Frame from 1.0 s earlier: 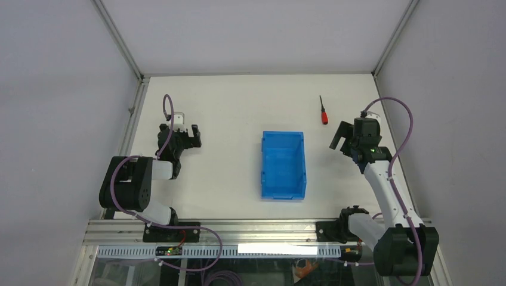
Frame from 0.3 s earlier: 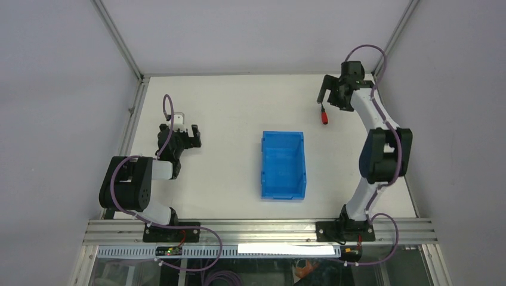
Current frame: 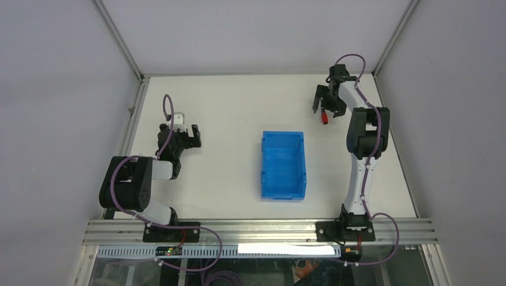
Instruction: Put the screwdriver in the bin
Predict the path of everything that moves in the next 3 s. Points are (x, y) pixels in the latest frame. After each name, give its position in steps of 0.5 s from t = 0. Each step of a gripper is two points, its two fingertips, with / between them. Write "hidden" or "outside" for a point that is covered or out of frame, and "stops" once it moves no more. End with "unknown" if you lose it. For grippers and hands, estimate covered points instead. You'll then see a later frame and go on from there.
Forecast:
red-handled screwdriver: (323, 111) (325, 104) (322, 98) (303, 118) (289, 158) (283, 169) (275, 170)
robot's right gripper: (316, 112)/(333, 116) (324, 117)/(325, 117) (327, 99)/(330, 99) (293, 125)/(296, 124) (286, 162)/(289, 161) (280, 172)/(282, 172) (273, 167)/(285, 167)

